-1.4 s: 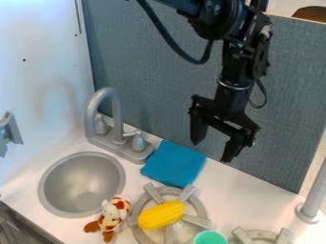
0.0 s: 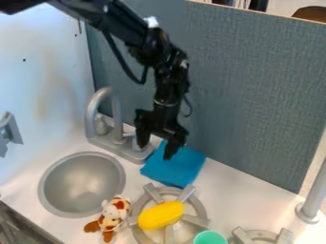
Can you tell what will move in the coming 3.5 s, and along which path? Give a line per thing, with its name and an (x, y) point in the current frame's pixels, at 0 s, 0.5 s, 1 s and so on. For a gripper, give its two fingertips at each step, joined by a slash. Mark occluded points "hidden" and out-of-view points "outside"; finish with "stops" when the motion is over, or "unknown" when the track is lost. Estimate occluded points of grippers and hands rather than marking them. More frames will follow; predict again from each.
blue cloth: (174, 164) (174, 164) (174, 164) (174, 164) (195, 176) (241, 201) (256, 205) (259, 204)
black robot gripper: (141, 148)/(167, 159) (143, 151)/(169, 162) (146, 155)/(171, 164) (149, 160)/(175, 169) (171, 176)/(197, 187) (215, 197)/(244, 212) (243, 192)/(275, 207) (226, 170)/(259, 185)

